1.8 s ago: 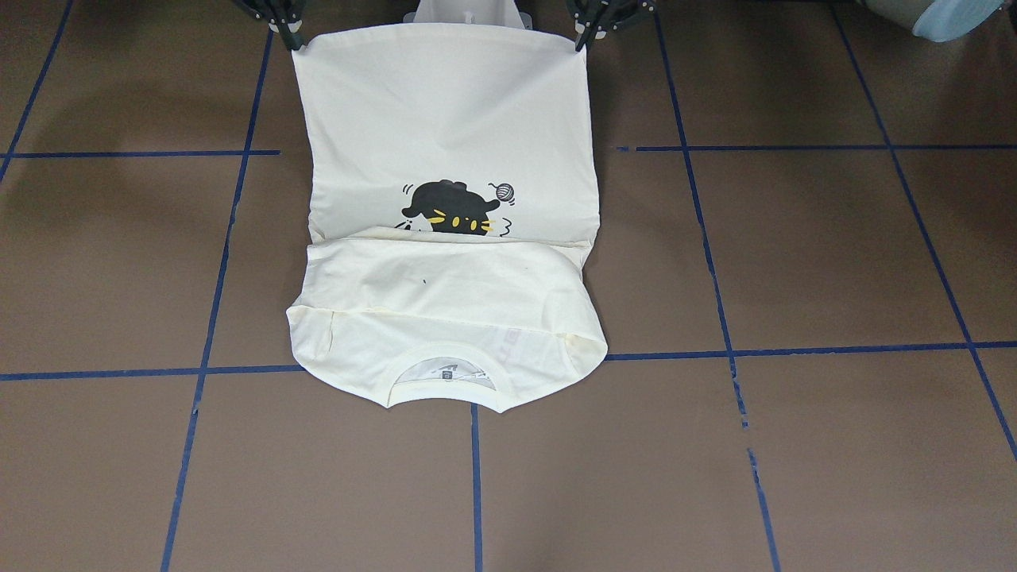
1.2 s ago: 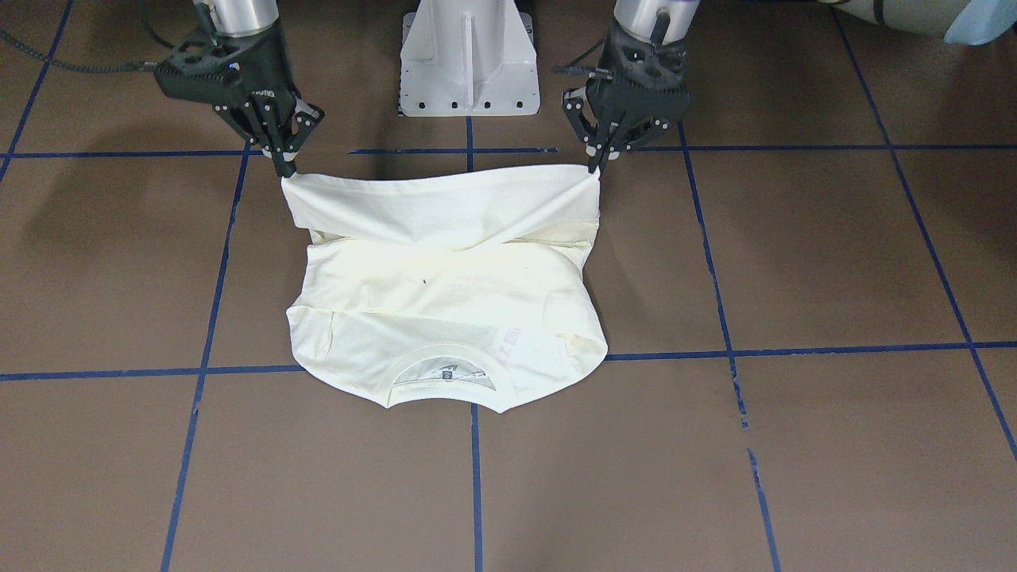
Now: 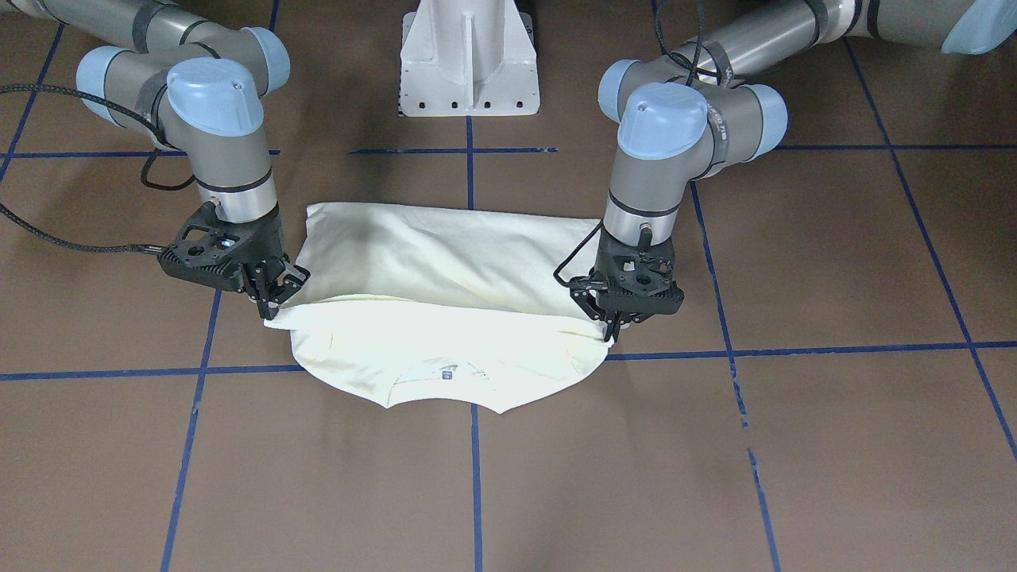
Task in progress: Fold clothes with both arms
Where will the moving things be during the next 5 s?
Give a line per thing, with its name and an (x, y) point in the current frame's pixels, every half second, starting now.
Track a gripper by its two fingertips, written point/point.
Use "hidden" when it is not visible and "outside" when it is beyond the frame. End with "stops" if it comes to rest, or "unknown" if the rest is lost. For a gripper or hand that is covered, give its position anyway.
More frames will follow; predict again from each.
robot's left gripper: (610, 339)/(608, 338) (610, 354)/(609, 354) (618, 353)/(601, 351) (639, 296)/(584, 283) (621, 229)/(574, 218) (604, 218)/(574, 211) (603, 218)/(574, 211) (607, 227)/(579, 221) (609, 232)/(581, 226) (599, 234)/(578, 229) (586, 231)/(585, 231)
robot's right gripper: (272, 316)/(271, 316) (269, 319)/(269, 319) (269, 330)/(254, 326) (288, 323)/(231, 315) stops

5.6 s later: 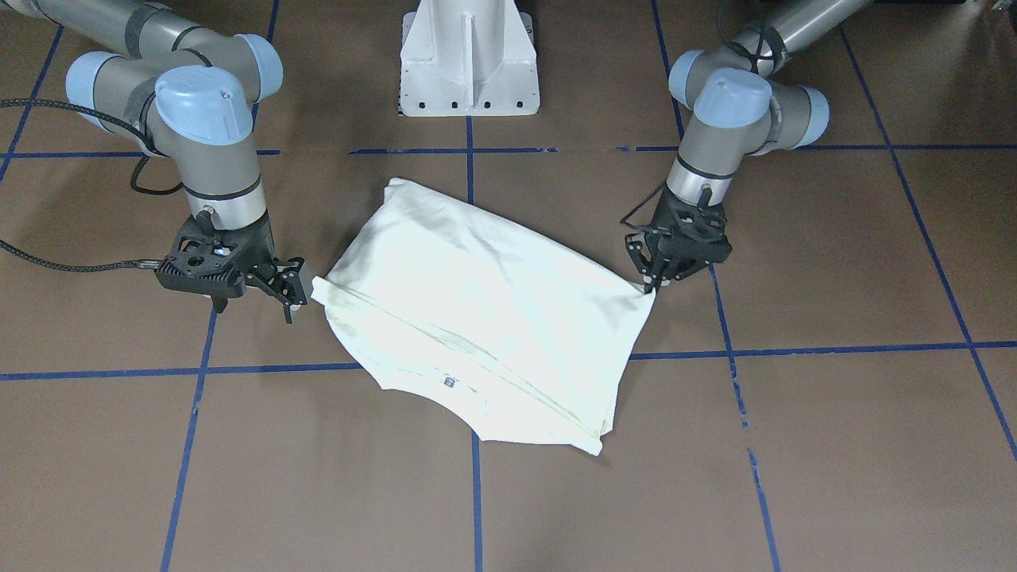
white T-shirt: (483, 321) (504, 351) (525, 380) (529, 386) (529, 386) (529, 386) (529, 386) (529, 386) (517, 380) (503, 373) (492, 367)
robot's left gripper: (650, 298)/(649, 298) (672, 426)/(671, 426) (674, 486)/(664, 485) (752, 479)/(692, 465) (767, 454)/(699, 434) stops
robot's right gripper: (290, 320)/(226, 311) (292, 319)/(228, 310) (302, 314)/(238, 306) (355, 311)/(297, 306) (405, 321)/(371, 315) (415, 336)/(386, 329) (416, 335)/(390, 329) (419, 331)/(393, 325) (408, 330)/(403, 328) (398, 314)/(398, 314) (376, 282)/(376, 282)

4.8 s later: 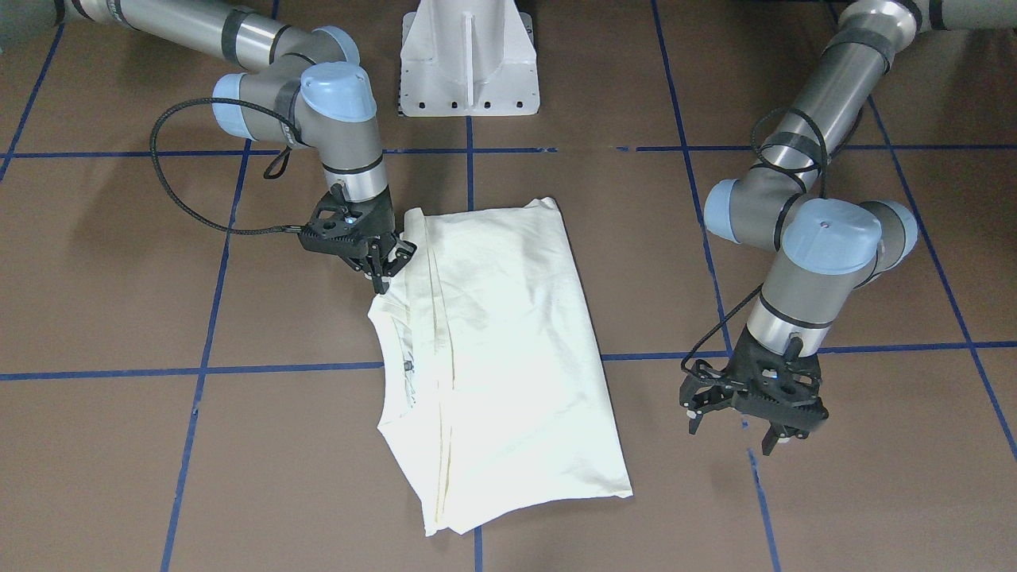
white T-shirt: (494, 369) (489, 363) (484, 358) (480, 354) (480, 354) (480, 354) (480, 354) (478, 353) (473, 349) stops
robot's left gripper: (761, 451)/(694, 431) (760, 451)/(692, 430) (758, 450)/(691, 430) (757, 449)/(690, 429) (758, 449)/(690, 429) (758, 449)/(691, 429) (758, 449)/(691, 429) (756, 448)/(689, 428) (750, 446)/(684, 426) (748, 445)/(682, 425) (742, 442)/(676, 422)
robot's right gripper: (383, 292)/(383, 292) (374, 273)/(372, 273) (403, 250)/(361, 254) (421, 218)/(377, 226) (424, 208)/(393, 215) (426, 205)/(397, 212) (413, 210)/(412, 210) (403, 209)/(402, 209) (364, 208)/(363, 208) (380, 199)/(352, 202) (397, 218)/(340, 226)

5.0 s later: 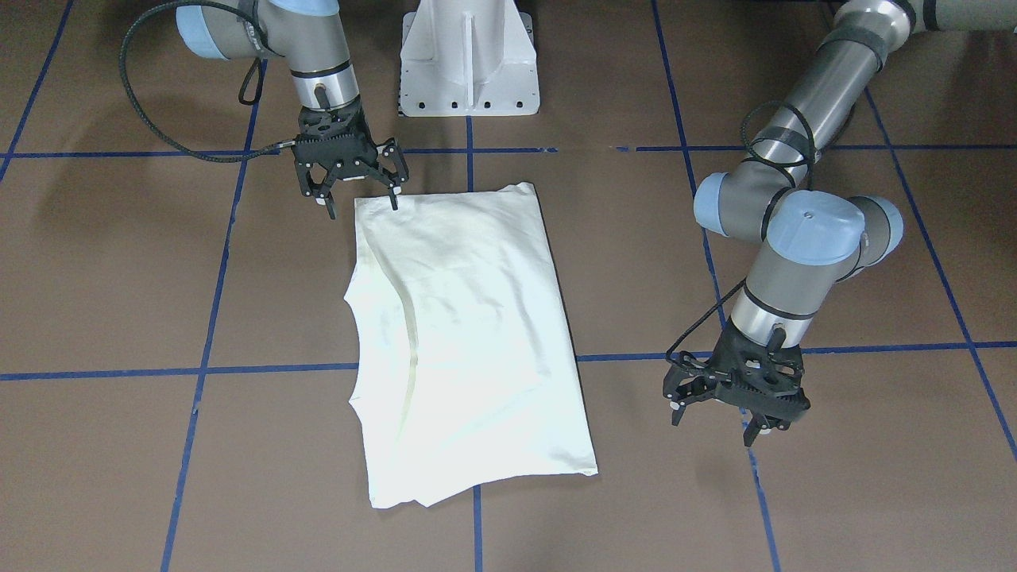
robot's left gripper: (743, 443)/(677, 423) (739, 440)/(673, 420) (738, 439)/(672, 419) (736, 437)/(671, 417) (732, 435)/(667, 415) (673, 396)/(613, 379) (591, 284)/(540, 270) (564, 209)/(525, 204) (547, 196)/(523, 197) (542, 193)/(517, 194) (537, 187)/(511, 187)
robot's right gripper: (395, 212)/(339, 220) (413, 303)/(354, 307) (409, 336)/(350, 339) (389, 336)/(330, 338) (340, 344)/(277, 350) (368, 315)/(306, 324) (384, 262)/(330, 265) (376, 233)/(329, 232) stops

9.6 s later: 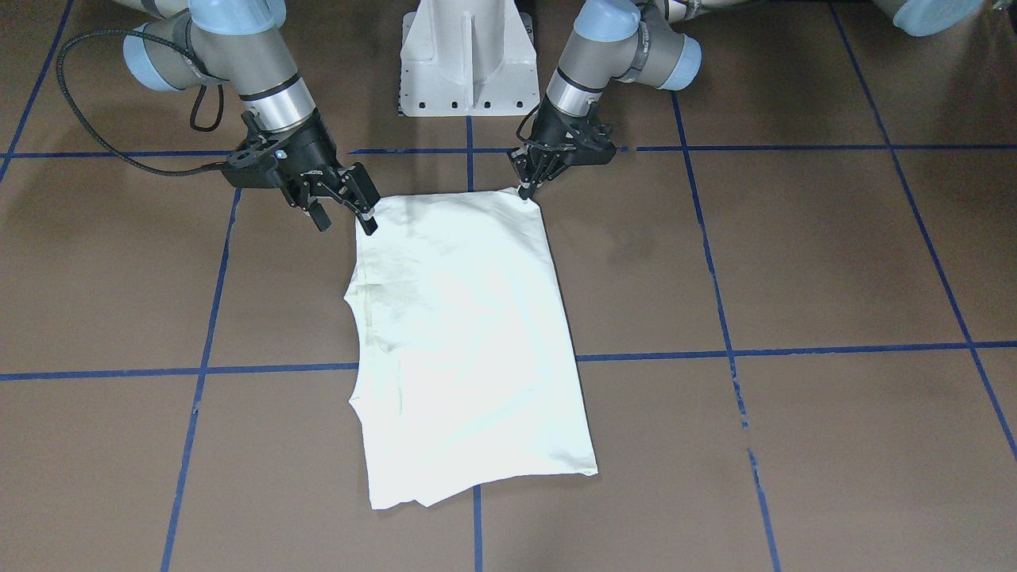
white T-shirt: (469, 345) (469, 345) (469, 345) (469, 345) (469, 345) (469, 345) (469, 346) (467, 330) (462, 289) (461, 270) (466, 275)
robot's left gripper: (523, 198)/(523, 198) (521, 198)/(521, 198) (520, 200)/(520, 200) (520, 199)/(520, 199) (519, 198)/(519, 198) (519, 198)/(519, 198) (519, 198)/(519, 198) (518, 197)/(518, 197) (518, 162)/(518, 162) (535, 77)/(535, 77) (541, 126)/(541, 126)
robot's right gripper: (373, 234)/(328, 230) (382, 221)/(353, 210) (399, 208)/(370, 189) (399, 213)/(374, 195) (395, 224)/(370, 205) (392, 229)/(372, 213) (403, 237)/(385, 223) (396, 232)/(395, 232) (396, 201)/(395, 200) (389, 127)/(388, 126) (391, 158)/(390, 158)

